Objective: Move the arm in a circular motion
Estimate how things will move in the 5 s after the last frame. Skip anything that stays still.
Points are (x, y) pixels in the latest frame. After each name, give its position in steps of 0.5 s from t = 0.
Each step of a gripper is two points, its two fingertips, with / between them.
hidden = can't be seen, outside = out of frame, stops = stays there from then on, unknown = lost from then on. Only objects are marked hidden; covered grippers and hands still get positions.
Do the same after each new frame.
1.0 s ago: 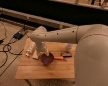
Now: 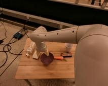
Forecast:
robot's right gripper: (38, 57)/(49, 56) (38, 57)/(49, 56) (38, 57)/(49, 56) (45, 50)/(55, 49) (44, 42)/(54, 41) (35, 44)/(44, 42) (30, 50)/(40, 48) (36, 56)/(47, 54) (49, 50)/(59, 50) (48, 41)/(58, 41) (38, 42)/(48, 41)

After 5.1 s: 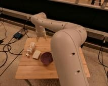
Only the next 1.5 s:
robot's right gripper: (36, 43)/(46, 42) (34, 52)/(43, 49) (40, 54)/(50, 52) (43, 52)/(53, 50)

